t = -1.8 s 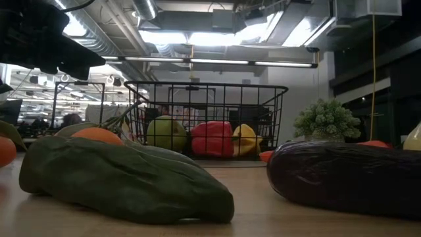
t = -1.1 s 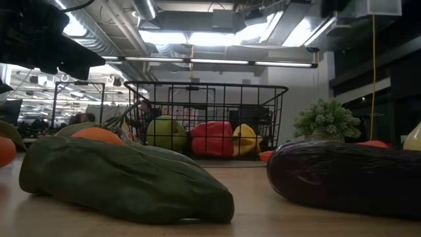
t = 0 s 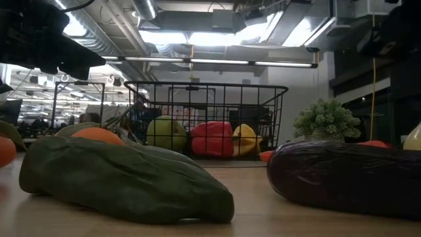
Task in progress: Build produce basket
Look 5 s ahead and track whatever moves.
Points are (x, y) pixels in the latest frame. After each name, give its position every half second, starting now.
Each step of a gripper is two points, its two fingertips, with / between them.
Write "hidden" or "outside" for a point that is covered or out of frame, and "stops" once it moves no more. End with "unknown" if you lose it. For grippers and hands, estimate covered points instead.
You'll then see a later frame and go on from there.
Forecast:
yellow pear: (418, 142) (418, 142) (408, 119) (398, 96) (320, 34) (250, 48) (232, 77) (249, 133) (247, 136) stops
red bell pepper: (212, 139) (212, 139) (212, 139) (212, 139) (212, 139) (212, 139) (210, 139) (202, 137) stops
robot's right gripper: outside outside outside outside outside (263, 26)/(263, 26) (244, 45)/(244, 45) (245, 44)/(244, 45) (293, 81)/(292, 82) (354, 131)/(351, 132) (331, 130)/(327, 133)

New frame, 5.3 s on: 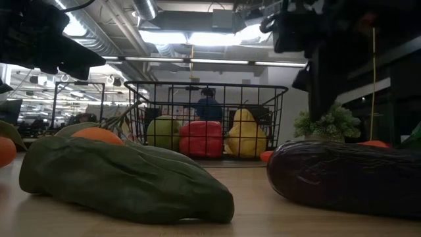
carrot with green leaves: (355, 153) (357, 153) (357, 152) (344, 133) (276, 41) (245, 45) (218, 55) (216, 63) (214, 65) (214, 66) hidden
robot's right gripper: (318, 123)/(312, 127) (340, 167)/(327, 167) (345, 178)/(334, 176) (349, 167)/(341, 168) (272, 62)/(264, 68) (212, 19)/(213, 21) (208, 58)/(210, 60) (206, 71)/(208, 73) (208, 74)/(206, 71) (205, 71)/(208, 73) (205, 71)/(208, 73)

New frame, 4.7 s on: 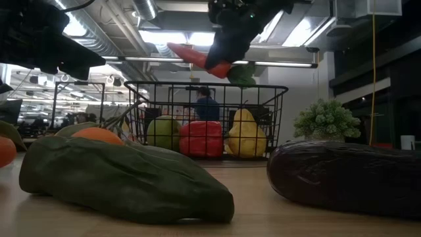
bunch of oranges on a stem: (98, 140) (98, 140) (98, 140) (98, 140) (95, 140) (78, 140) (78, 140) (78, 140) (78, 140) (73, 139) (86, 119)
robot's right gripper: (205, 71)/(208, 73) (206, 72)/(210, 74) (191, 35)/(192, 52) (184, 39)/(178, 54) (151, 97)/(147, 102) (137, 114)/(138, 111) (114, 104)/(116, 105) (112, 109)/(115, 110) (118, 114)/(119, 115) stops

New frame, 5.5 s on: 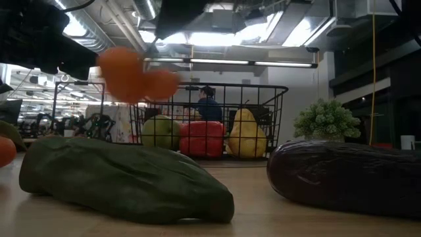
bunch of oranges on a stem: (135, 76) (186, 27) (213, 39) (220, 54) (230, 108) (232, 122) (232, 124) stops
robot's right gripper: (155, 53)/(155, 53) (203, 5)/(203, 5) (223, 14)/(223, 14) (226, 34)/(226, 34) (225, 37)/(225, 37) (218, 32)/(219, 34) outside outside/(131, 5) (3, 35)/(13, 42) outside outside/(14, 95)

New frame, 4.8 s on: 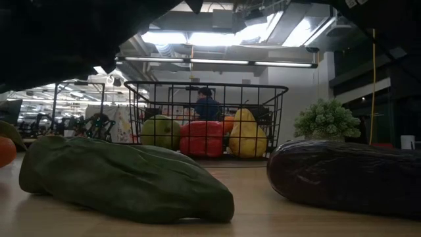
bunch of oranges on a stem: (3, 147) (4, 148) (5, 149) (4, 148) (2, 147) (1, 147) (2, 144) (7, 119) (14, 76) hidden hidden
robot's right gripper: outside/(14, 91) outside/(14, 97) (2, 103)/(19, 106) (11, 111)/(27, 113) (9, 111)/(25, 114) outside/(5, 103) outside/(1, 102) outside outside outside outside

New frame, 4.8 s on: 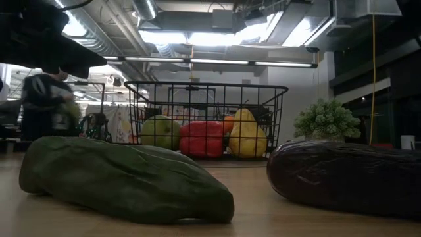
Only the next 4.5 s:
bunch of oranges on a stem: hidden (205, 9) (199, 23) (201, 19) (223, 96) (228, 115) stops
robot's right gripper: outside outside (203, 3)/(203, 3) outside outside (217, 11)/(217, 17) (297, 49)/(293, 55) outside/(402, 63) outside outside/(400, 46)

